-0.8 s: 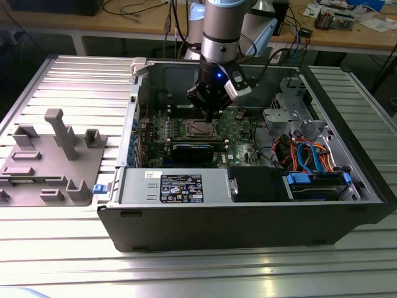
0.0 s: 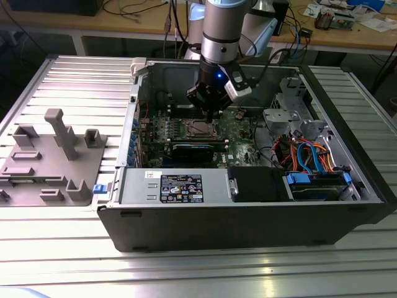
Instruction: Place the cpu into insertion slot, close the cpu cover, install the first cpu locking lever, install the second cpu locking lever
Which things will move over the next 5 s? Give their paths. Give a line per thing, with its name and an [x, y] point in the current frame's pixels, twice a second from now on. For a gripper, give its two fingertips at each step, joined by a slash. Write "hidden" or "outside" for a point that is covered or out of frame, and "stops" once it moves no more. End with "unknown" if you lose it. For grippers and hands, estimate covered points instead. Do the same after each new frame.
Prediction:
gripper: [209, 121]/[209, 121] [209, 122]/[209, 122] [209, 125]/[209, 125] [210, 130]/[210, 130] [210, 133]/[210, 133] [209, 134]/[209, 134] [205, 134]/[205, 134] [201, 135]/[201, 135] [196, 136]/[196, 136] [190, 137]/[190, 137] [186, 138]/[186, 138]

